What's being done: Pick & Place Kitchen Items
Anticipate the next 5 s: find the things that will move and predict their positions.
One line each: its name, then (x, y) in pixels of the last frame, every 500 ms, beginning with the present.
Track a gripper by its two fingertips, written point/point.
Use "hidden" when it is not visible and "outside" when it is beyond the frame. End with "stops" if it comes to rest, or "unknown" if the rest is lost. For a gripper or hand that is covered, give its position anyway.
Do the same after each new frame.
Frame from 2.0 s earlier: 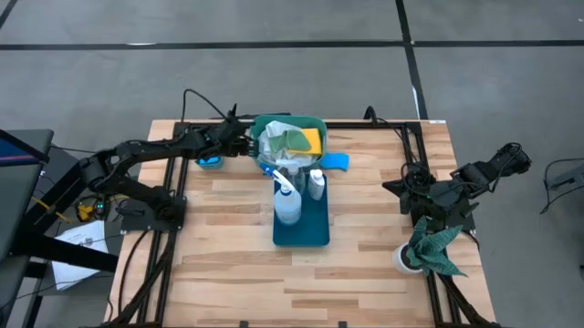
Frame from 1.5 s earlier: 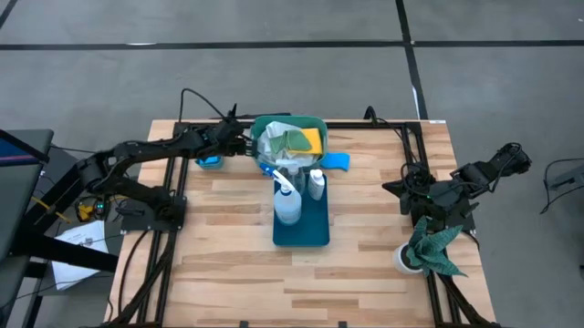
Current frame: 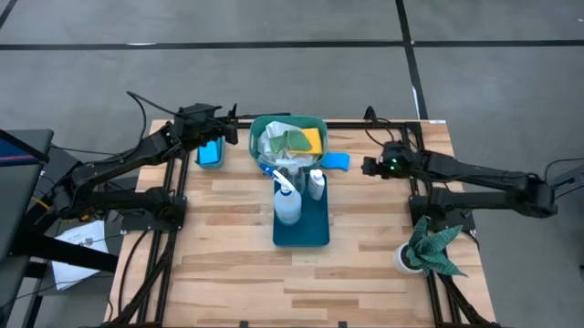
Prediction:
blue sponge: (335, 161) (335, 161) (335, 161) (335, 161) (336, 160) (337, 160) (353, 154) (360, 143) (356, 125) (338, 107) (310, 106)
robot's left gripper: (228, 117)/(237, 120) (228, 117)/(237, 120) (228, 117)/(237, 120) (228, 118)/(237, 120) (228, 117)/(237, 120) (228, 118)/(237, 120) (228, 118)/(237, 120) (230, 114)/(239, 116) (240, 94)/(247, 101) (244, 97)/(250, 105) (270, 92)/(276, 103)
robot's right gripper: (362, 167)/(370, 168) (349, 164)/(358, 165) (344, 163)/(352, 165) (343, 163)/(349, 165) (345, 163)/(345, 163) (347, 160)/(347, 160) (366, 156)/(366, 156) (373, 148)/(373, 148) (372, 128)/(372, 128) (354, 105)/(354, 105) (326, 98)/(326, 98)

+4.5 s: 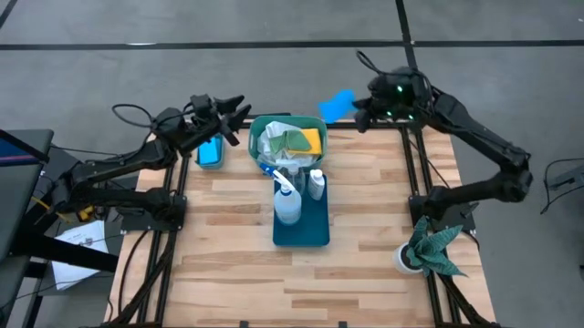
blue sponge: (338, 107) (310, 106) (303, 118) (301, 121) (299, 127) (297, 129) (280, 125) (263, 121) (246, 118) (225, 131) (217, 136)
robot's left gripper: (244, 97)/(250, 105) (270, 92)/(276, 103) (287, 103)/(294, 113) (290, 116)/(295, 125) (291, 120)/(296, 127) (292, 126)/(294, 129) (293, 128)/(293, 128) (281, 122)/(281, 122) (243, 116)/(243, 116) (220, 131)/(220, 131) (213, 144)/(213, 144)
robot's right gripper: (354, 105)/(354, 105) (326, 98)/(326, 98) (318, 108)/(318, 108) (314, 113)/(314, 113) (313, 115)/(313, 115) (311, 120)/(311, 120) (309, 122)/(310, 121) (314, 117)/(319, 105) (327, 109)/(333, 97) (332, 106)/(338, 94) (332, 106)/(338, 95)

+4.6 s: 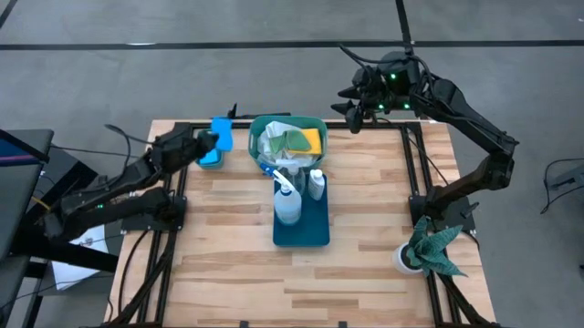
blue sponge: (221, 134) (216, 136) (212, 138) (206, 141) stops
robot's left gripper: (218, 134)/(218, 134) (213, 144)/(213, 144) (209, 140)/(209, 140) (201, 141)/(201, 141) (201, 148)/(201, 148) stops

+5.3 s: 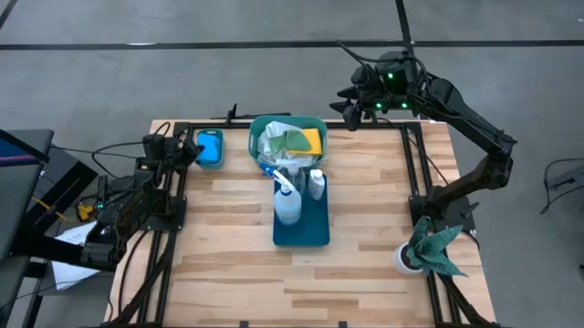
robot's left gripper: (202, 150)/(204, 146) (201, 150)/(204, 145) (201, 150)/(204, 145) (202, 149)/(205, 144) (199, 147)/(203, 142) (199, 147)/(202, 142) (197, 145)/(201, 140) (199, 141)/(202, 136) (204, 135)/(205, 132) (199, 127)/(196, 133) (223, 155)/(223, 155)

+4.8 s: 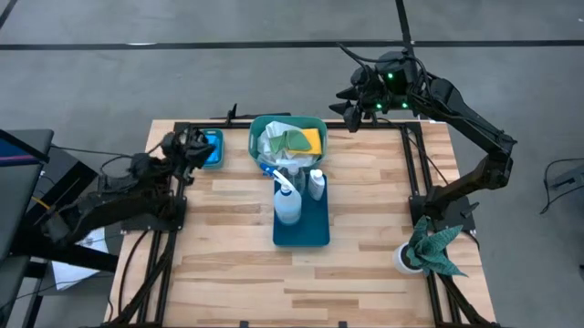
robot's left gripper: (215, 145)/(215, 145) (229, 165)/(229, 165) (239, 185)/(239, 185) (226, 183)/(226, 183) (219, 185)/(219, 185) (228, 194)/(228, 194) (225, 191)/(225, 191) (228, 193)/(228, 194) (234, 197)/(234, 197) stops
robot's right gripper: (329, 107)/(336, 96) (326, 105)/(333, 95) (322, 120)/(327, 108) (337, 118)/(342, 106) (336, 115)/(343, 105) (332, 125)/(338, 115) (332, 129)/(340, 119) (327, 132)/(335, 121) (290, 144)/(290, 143) (326, 136)/(326, 136) (347, 164)/(347, 164)

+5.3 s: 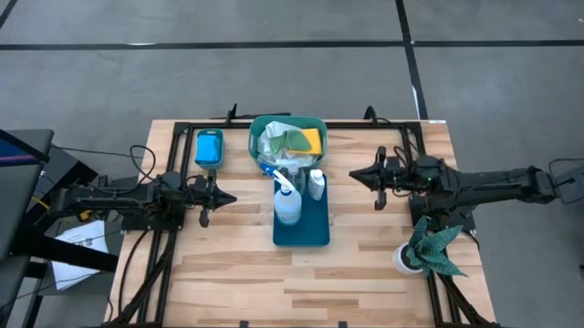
robot's right gripper: (349, 172)/(349, 172) (351, 187)/(351, 187) (355, 191)/(355, 191) (356, 198)/(356, 198) (366, 204)/(366, 204) stops

